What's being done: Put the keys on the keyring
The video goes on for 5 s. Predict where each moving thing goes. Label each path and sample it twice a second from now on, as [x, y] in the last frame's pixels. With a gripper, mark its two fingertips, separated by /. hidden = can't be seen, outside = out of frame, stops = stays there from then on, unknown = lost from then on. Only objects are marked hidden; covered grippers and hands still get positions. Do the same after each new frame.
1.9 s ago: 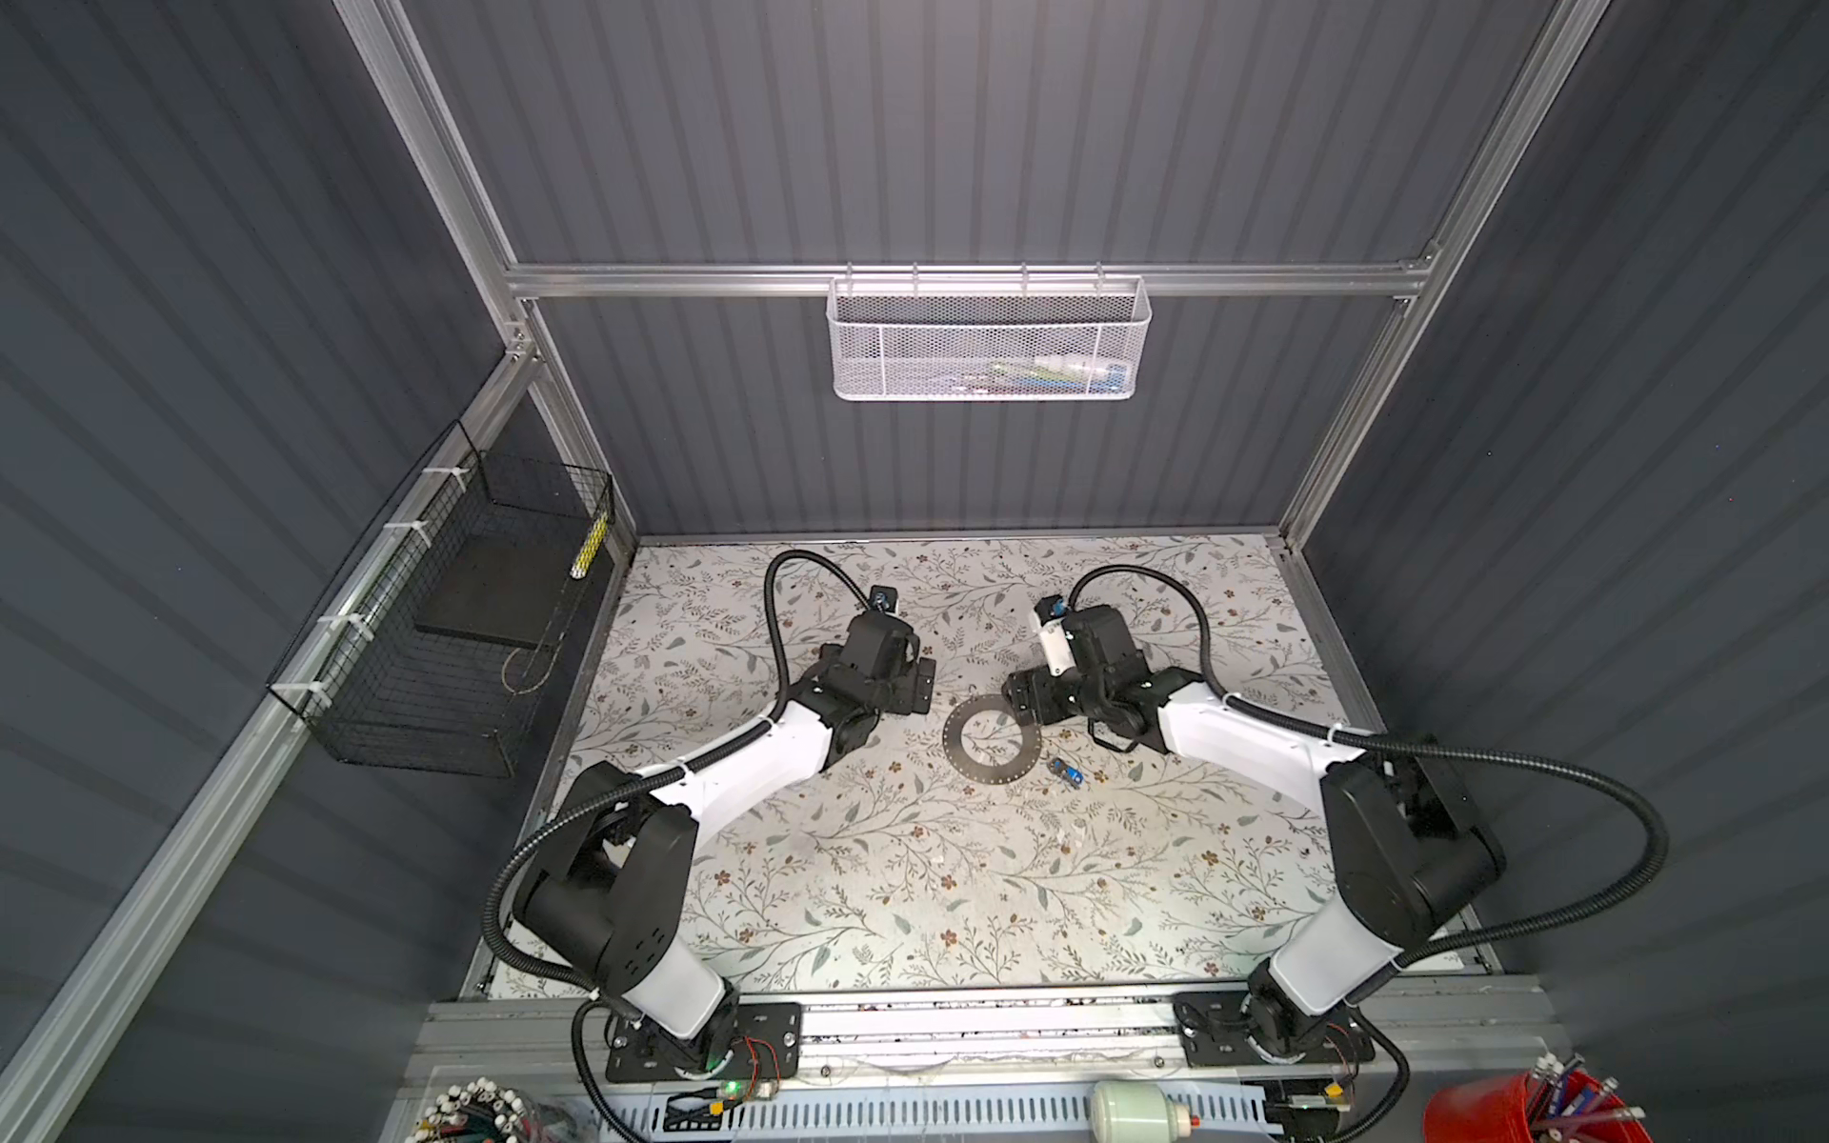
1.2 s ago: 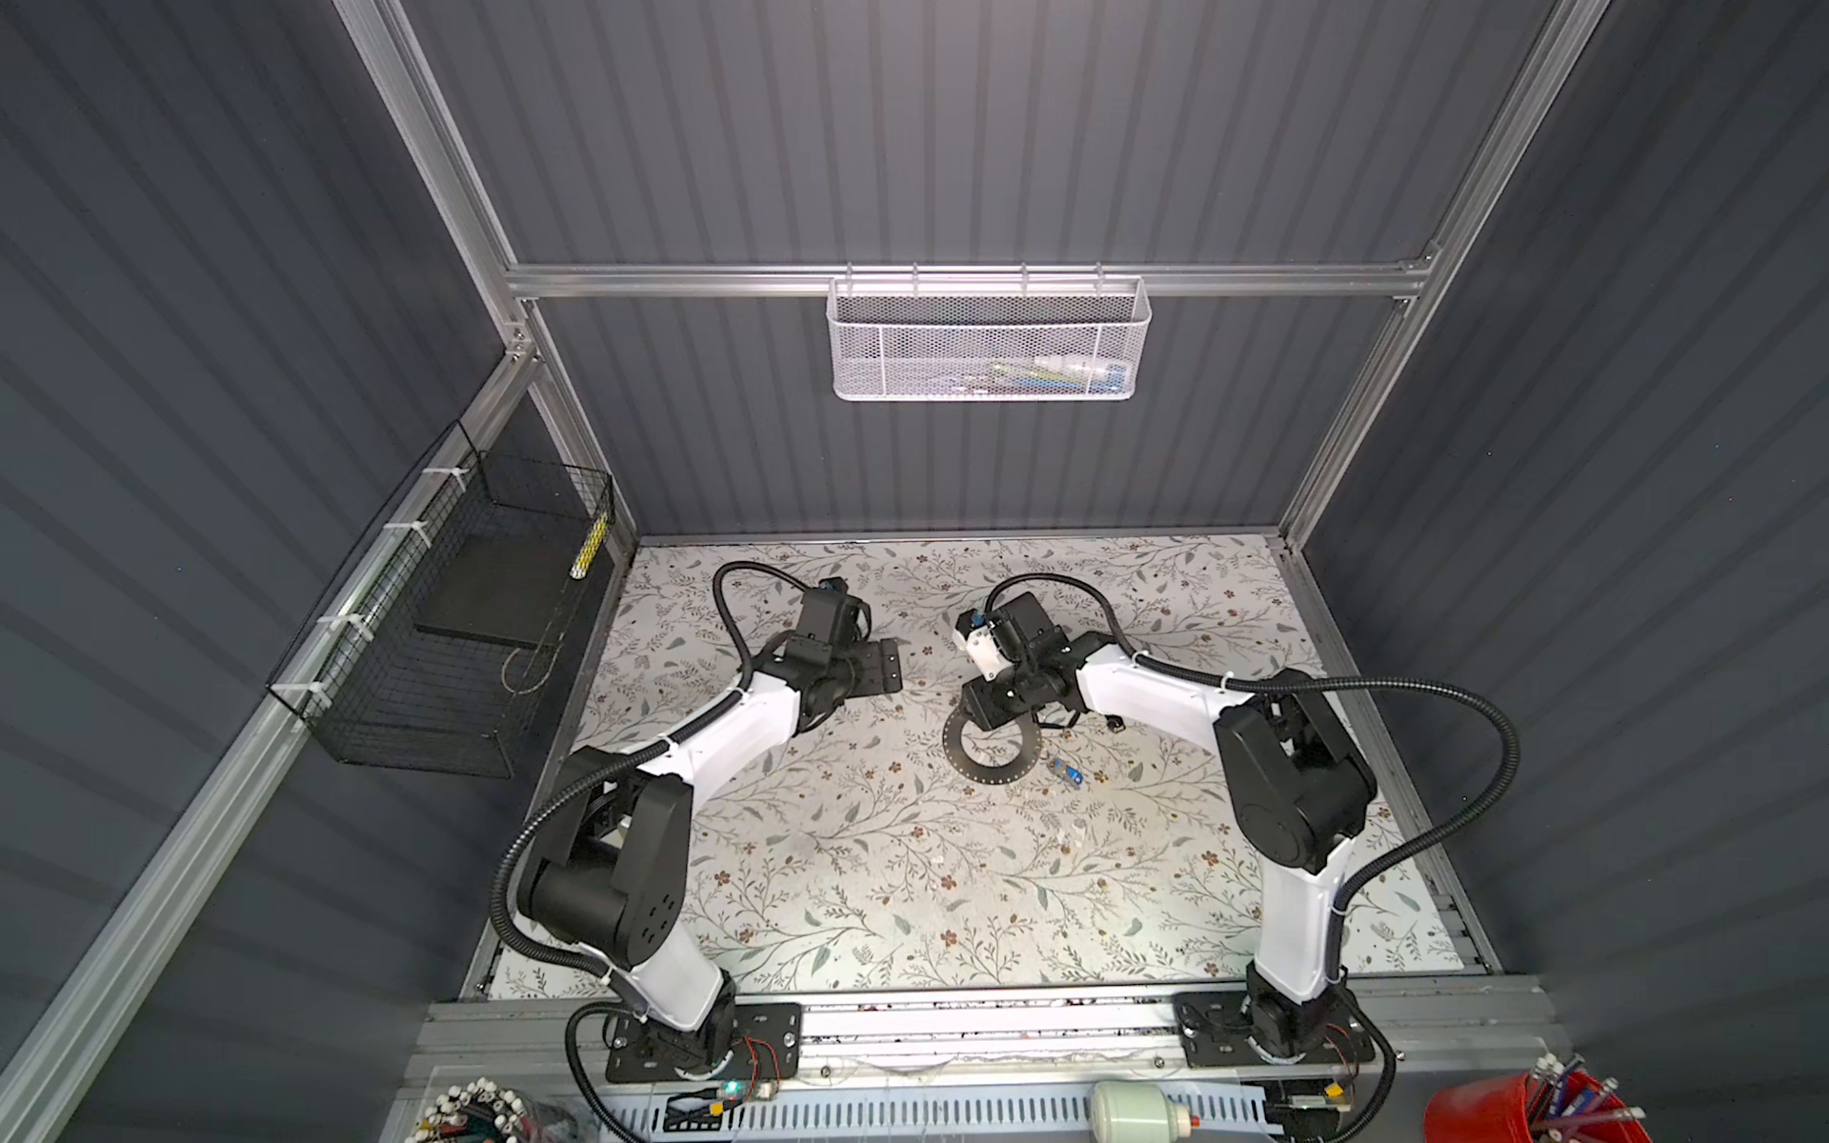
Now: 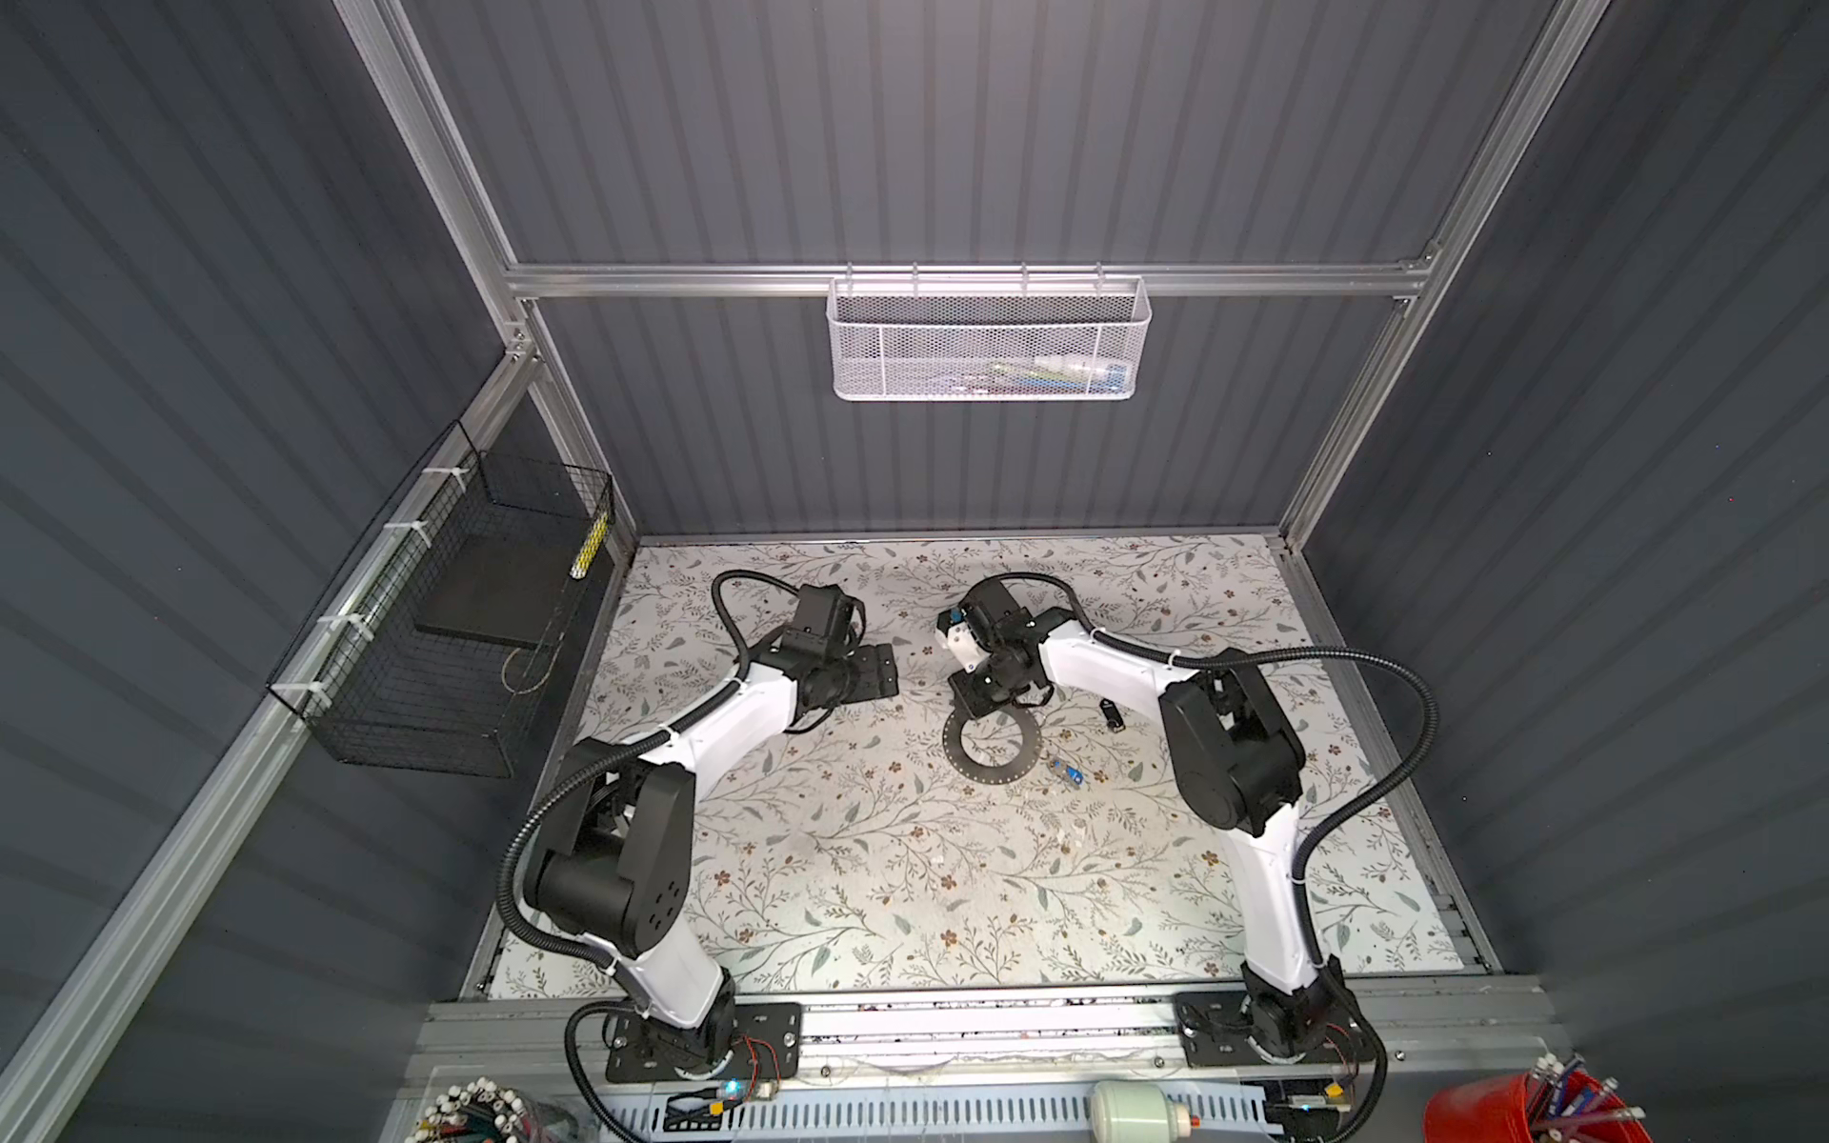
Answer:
large perforated metal keyring: [992, 740] [992, 740] [992, 740] [992, 741] [987, 742] [965, 737] [960, 733] [954, 742] [968, 738] [980, 740] [957, 742]
key with blue tag: [1063, 772] [1063, 772] [1063, 772] [1063, 772] [1056, 767] [1029, 749] hidden [872, 760] hidden [1034, 763] hidden
robot's left gripper: [837, 683]/[893, 673] [836, 682]/[892, 674] [835, 684]/[892, 676] [835, 683]/[891, 676] [839, 678]/[892, 672] [867, 640]/[903, 648] [908, 660]/[929, 692] [953, 682]/[961, 703] stops

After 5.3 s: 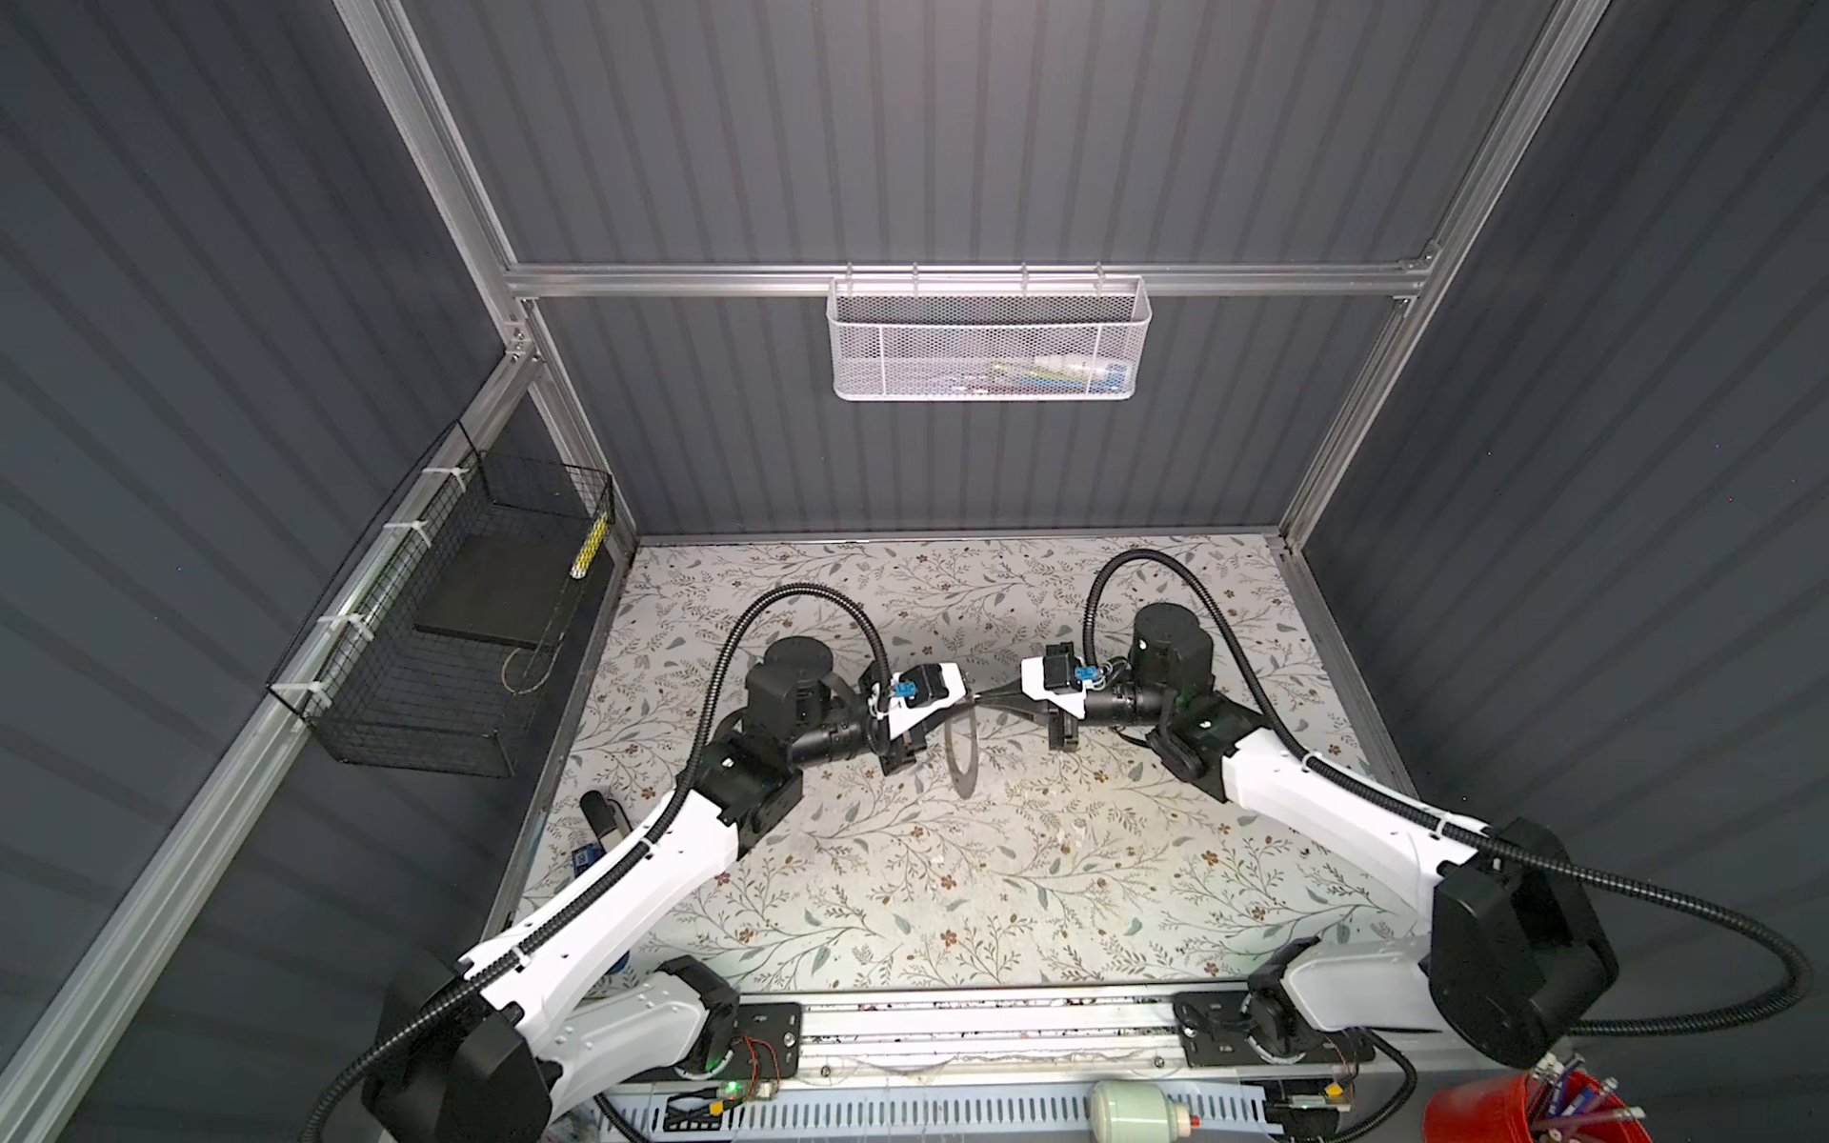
large perforated metal keyring: [960, 746] [970, 722] [982, 707] [990, 720] [1017, 724] [1013, 727] [1013, 725] [999, 726] stops
key with blue tag: hidden hidden hidden [937, 729] hidden hidden hidden hidden [986, 766] [991, 756] [988, 733]
robot's left gripper: [970, 694]/[973, 704] [973, 694]/[974, 694] [988, 670]/[989, 670] [992, 674]/[992, 675] [999, 682]/[999, 682] [1002, 684]/[1002, 684] [1001, 682]/[1001, 682] [1000, 684]/[1000, 685] [953, 663]/[965, 690] [964, 684]/[971, 698] [975, 676]/[981, 691]
robot's right gripper: [976, 700]/[976, 700] [985, 703]/[986, 689] [1002, 689]/[1006, 672] [1004, 680]/[1009, 667] [1006, 683]/[1011, 672] [1009, 682]/[1014, 669] [1010, 675]/[1014, 667] [1008, 680]/[1008, 679] [1003, 677]/[1003, 676] [992, 669]/[992, 669] [986, 670]/[986, 669]

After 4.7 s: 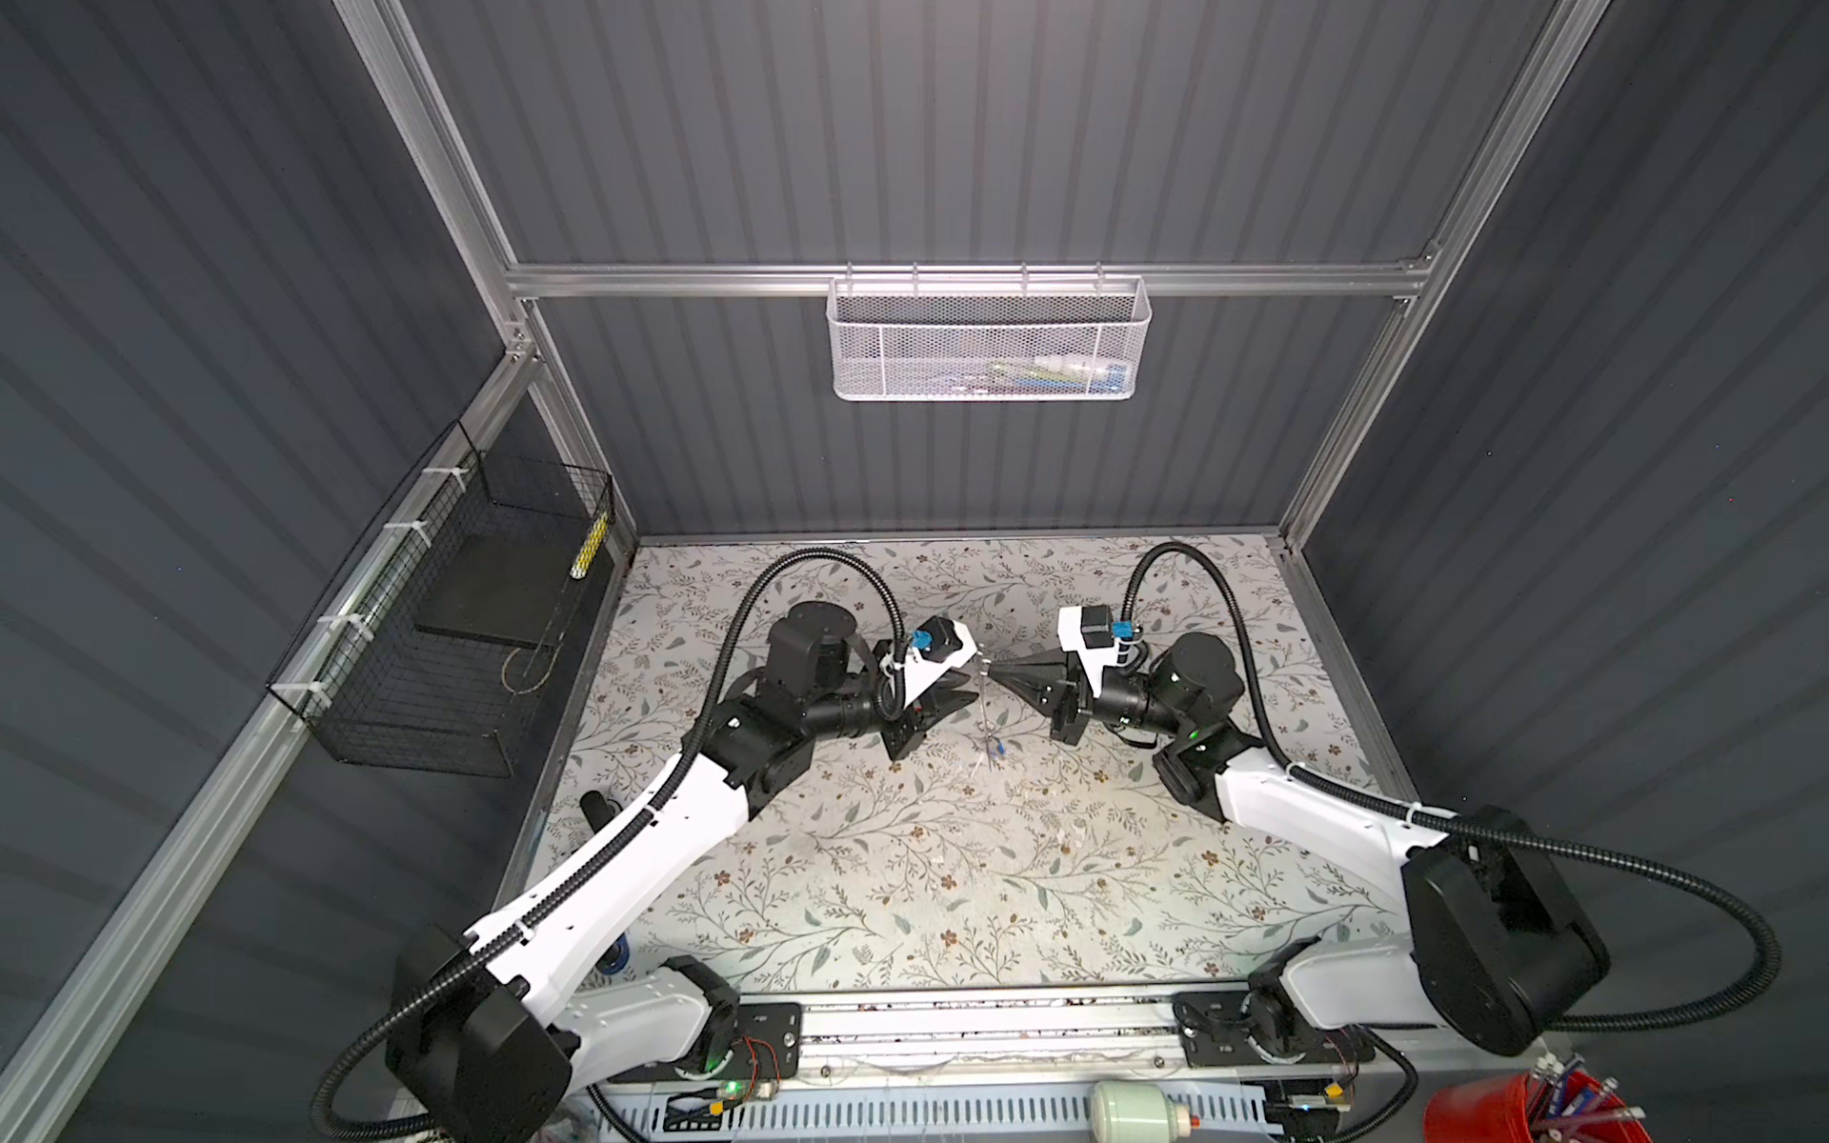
key with blue tag: [994, 749] [983, 723] [1012, 723] [929, 772] [945, 755] [989, 752] [1006, 742] [1001, 736] [1002, 739] [1003, 742] [957, 749]

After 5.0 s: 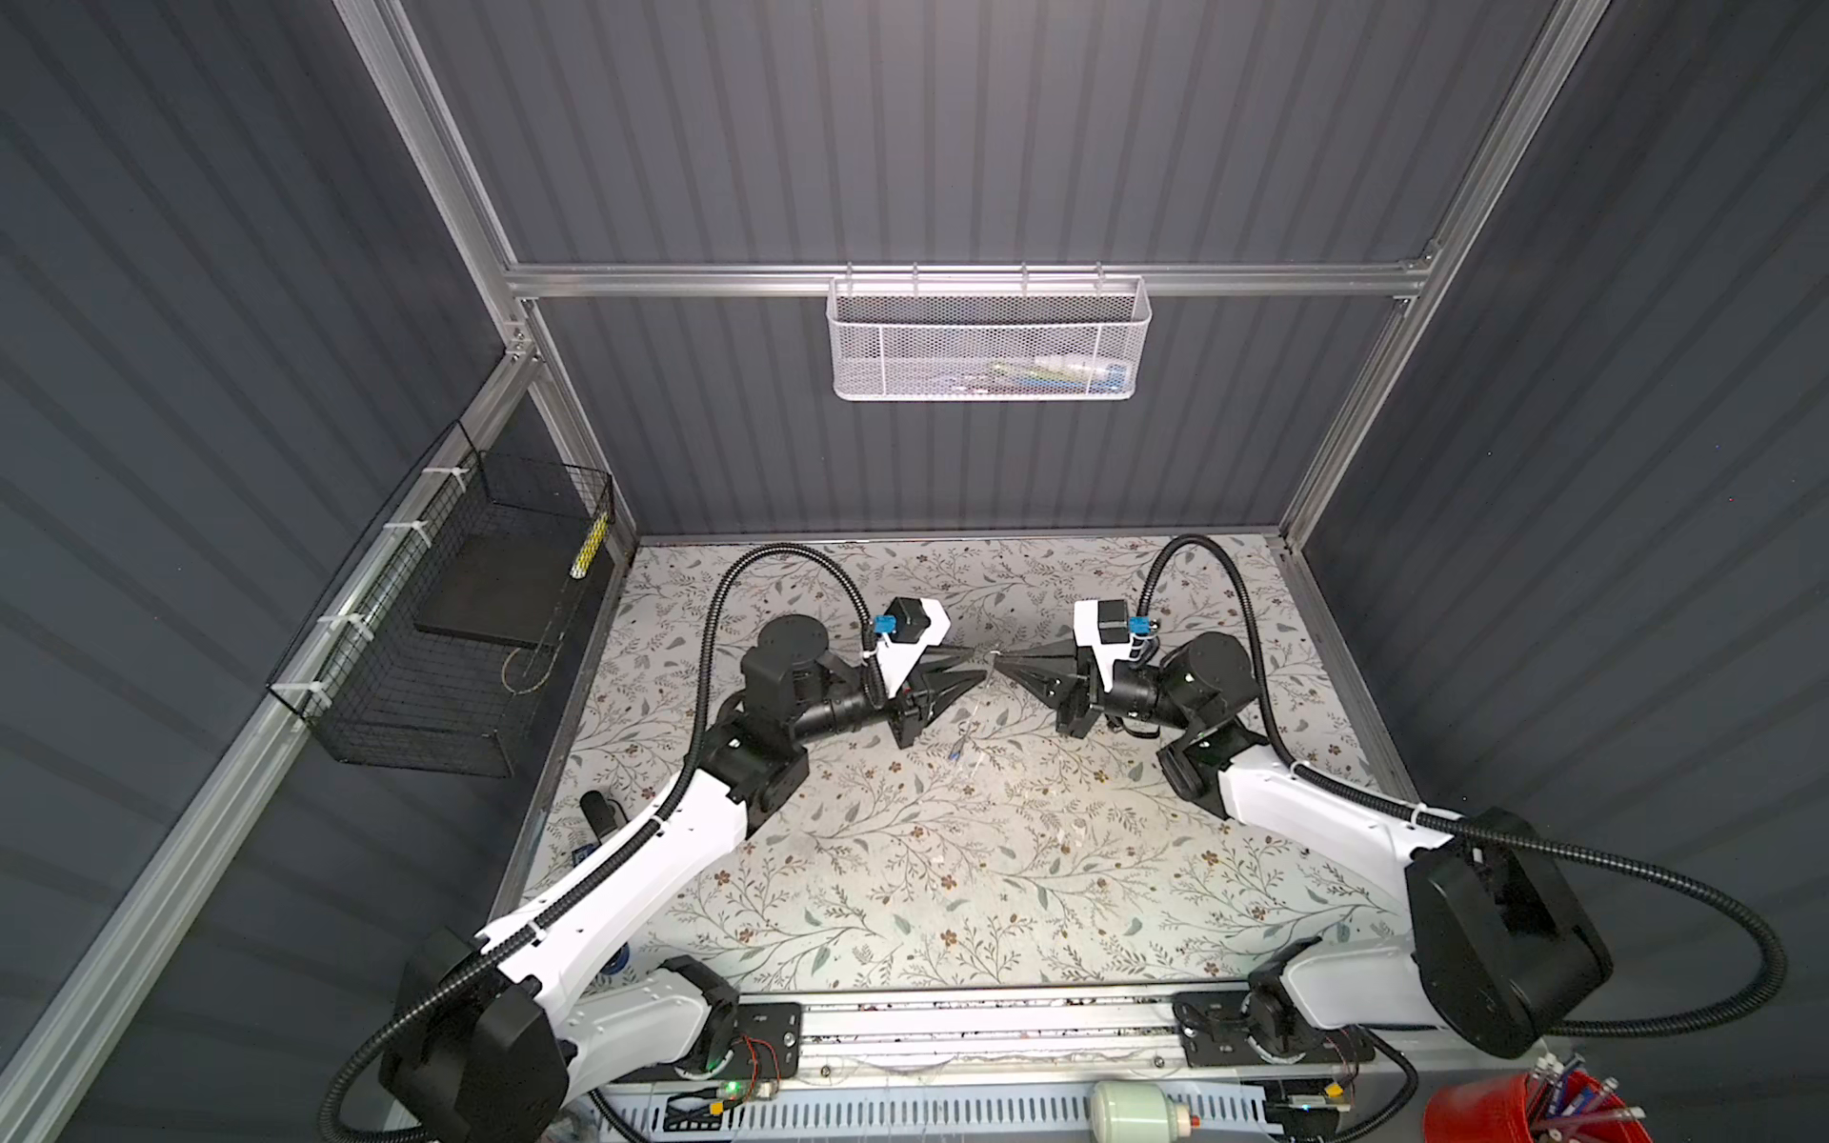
key with blue tag: [957, 749] [980, 737] [997, 749] [977, 752] hidden [980, 734] [978, 734] [983, 742] stops
robot's right gripper: [996, 661]/[996, 661] [997, 663]/[997, 663] [997, 663]/[997, 663] [1024, 641]/[1036, 613] [1083, 626]/[1114, 620] [1097, 703]/[1134, 703] [1085, 702]/[1124, 705] [1082, 704]/[1120, 707] [1077, 715]/[1115, 718] [1056, 750]/[1093, 751] [1053, 741]/[1091, 741]

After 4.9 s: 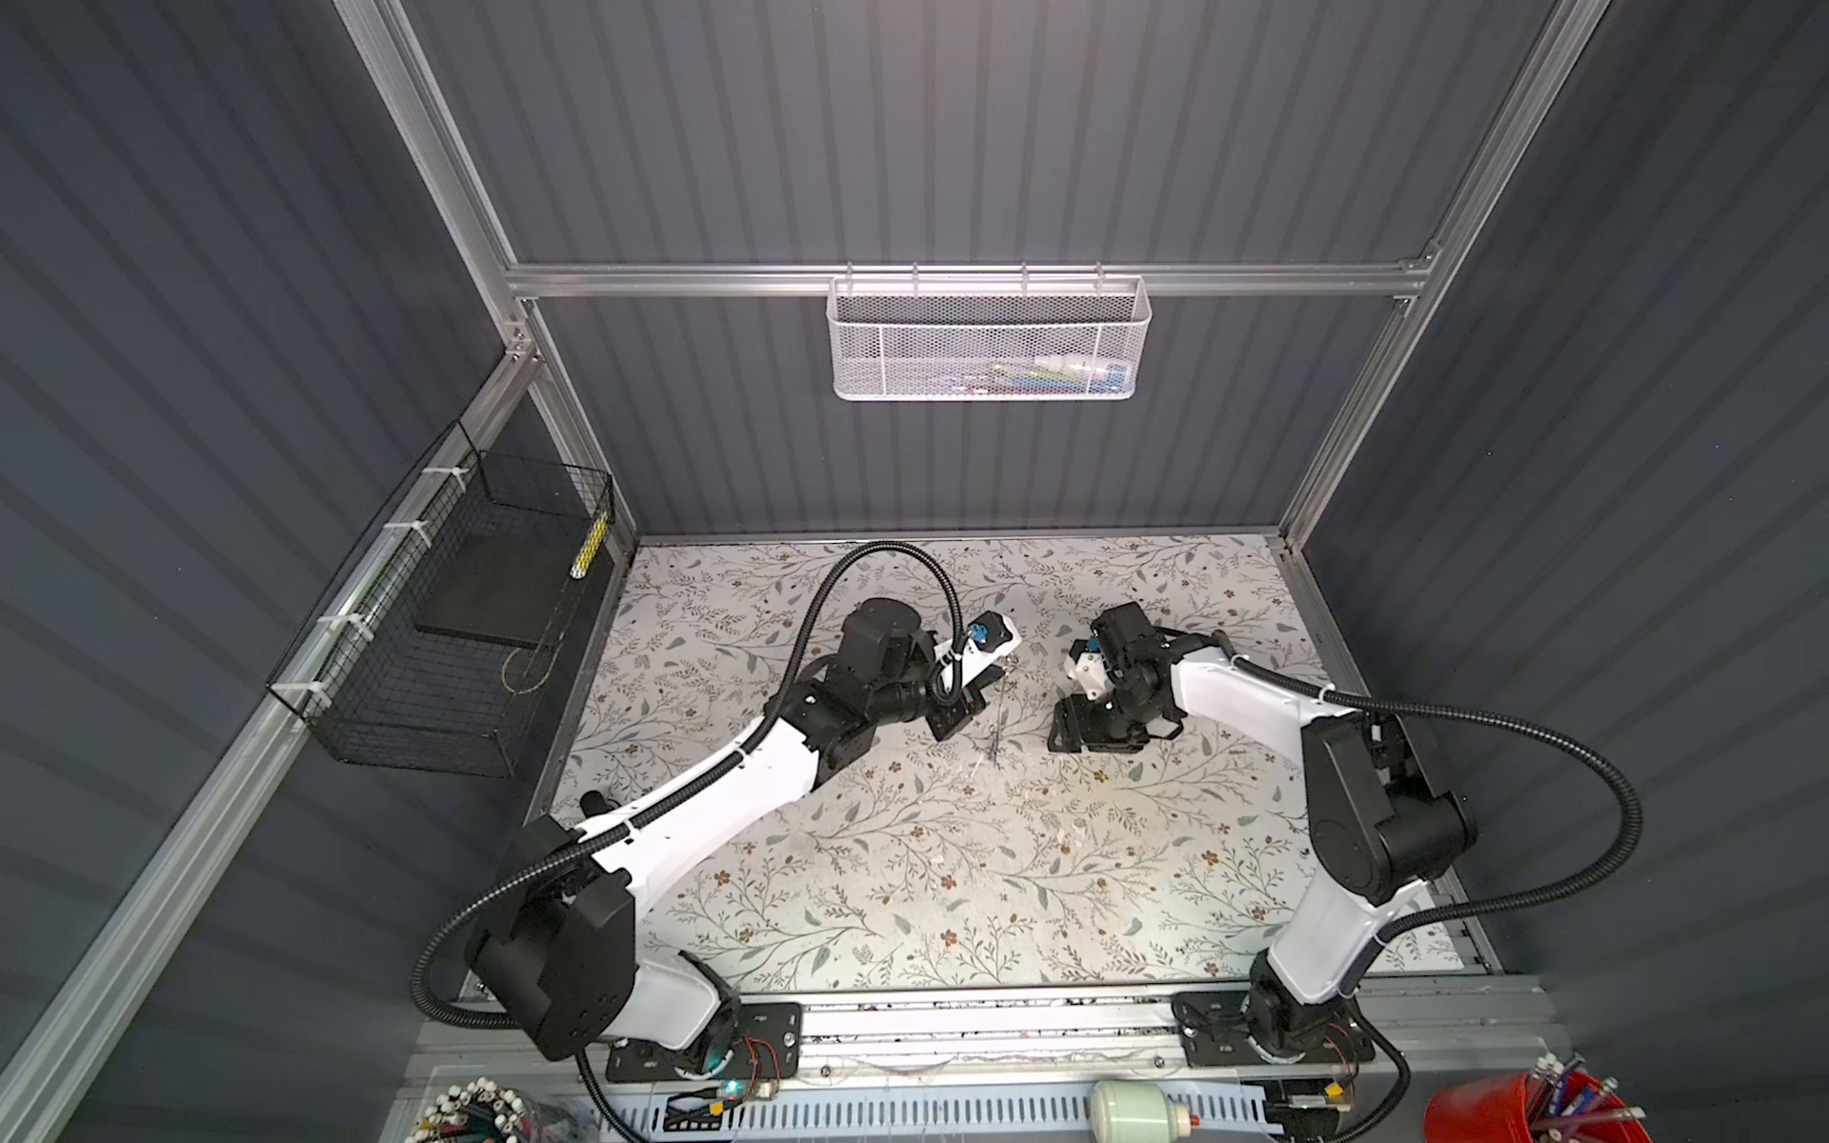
key with blue tag: [994, 749] [998, 749] [983, 749] [980, 745] stops
robot's right gripper: [1051, 747]/[1089, 747] [1056, 750]/[1095, 749] [1029, 753]/[1066, 749] [1021, 712]/[1051, 705] [1061, 729]/[1074, 714] stops

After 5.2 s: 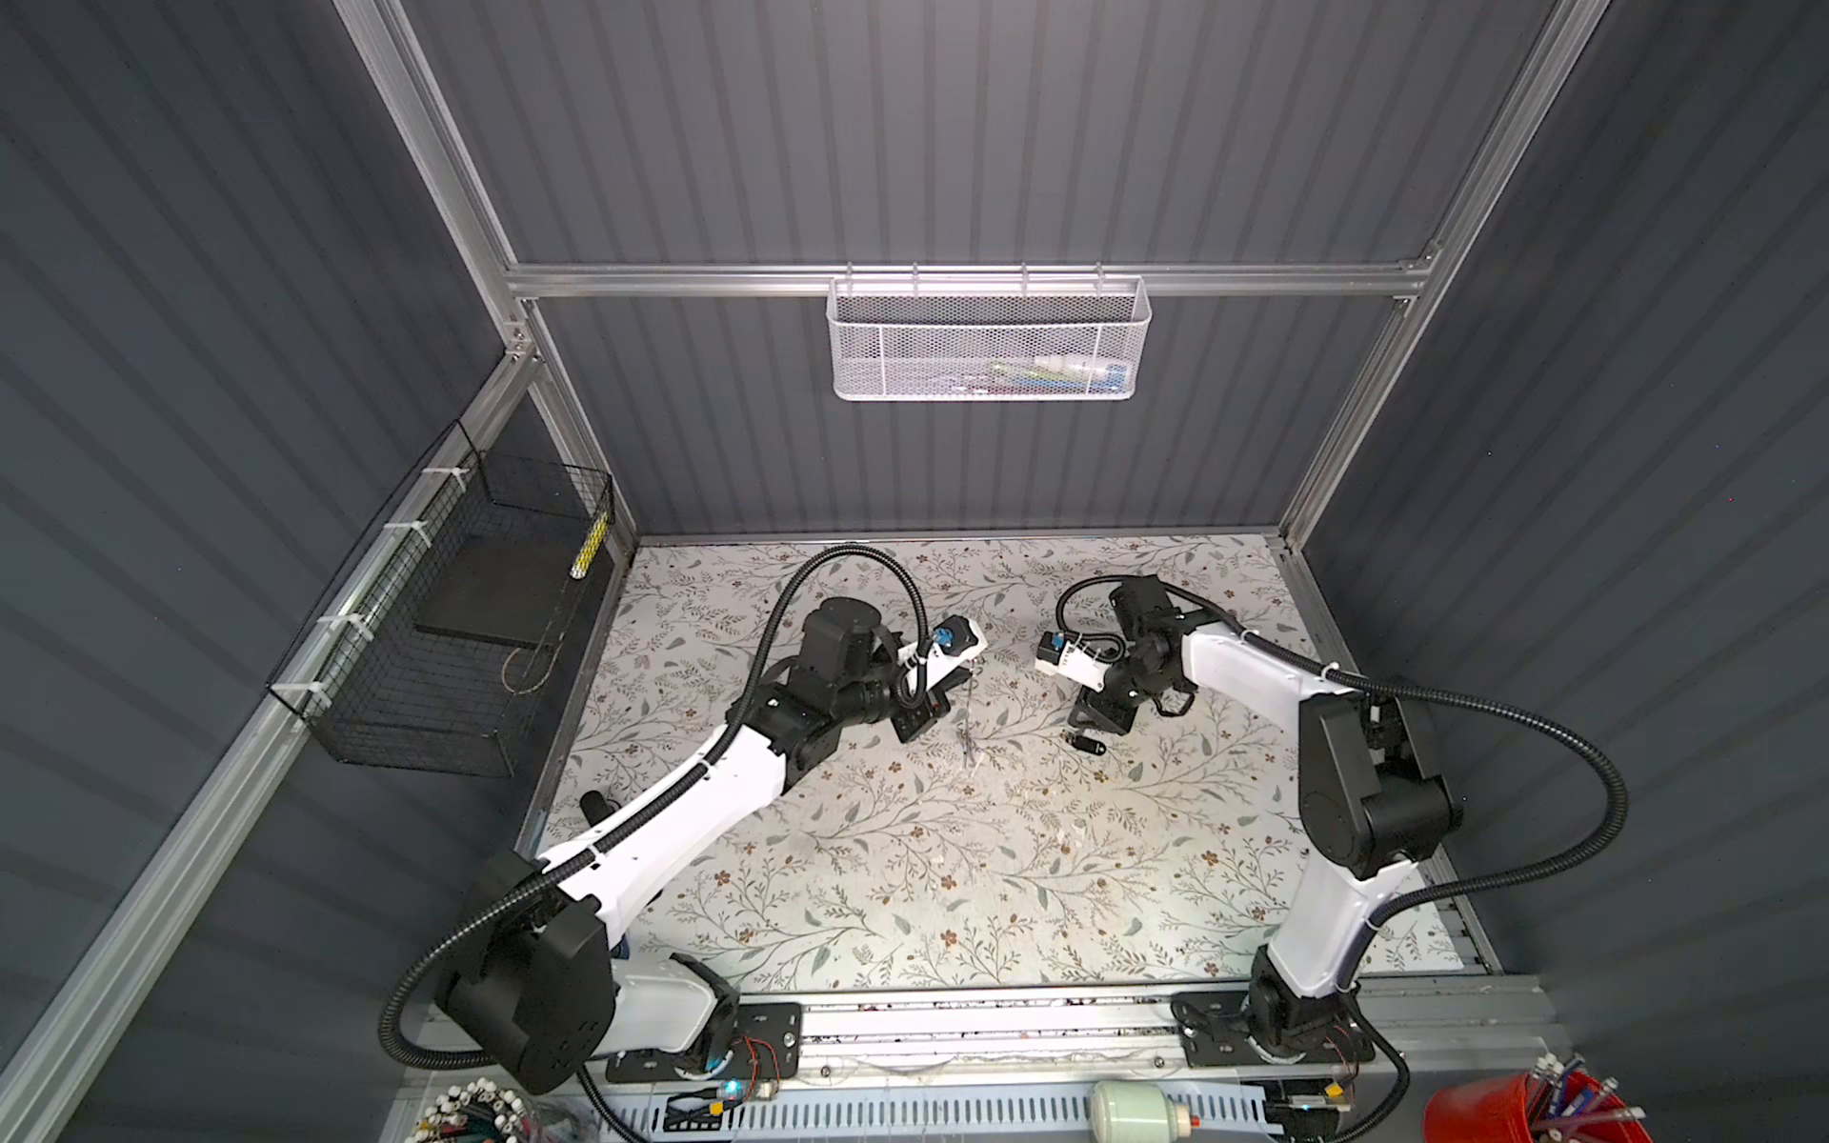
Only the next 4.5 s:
key with black tag: [1086, 743] [1086, 743] [1086, 743] [1086, 743] [1086, 749] [1071, 754] [1067, 743] [1057, 711] [1032, 709] [1009, 710]
robot's right gripper: [1071, 725]/[1077, 710] [1069, 737]/[1077, 725] [1069, 739]/[1076, 729] [1069, 743]/[1075, 733] [1072, 743]/[1076, 737] [1070, 740]/[1070, 739] [1069, 732]/[1069, 732] [1059, 710]/[1060, 710] [1031, 703]/[1031, 703] [1008, 697]/[1009, 697]

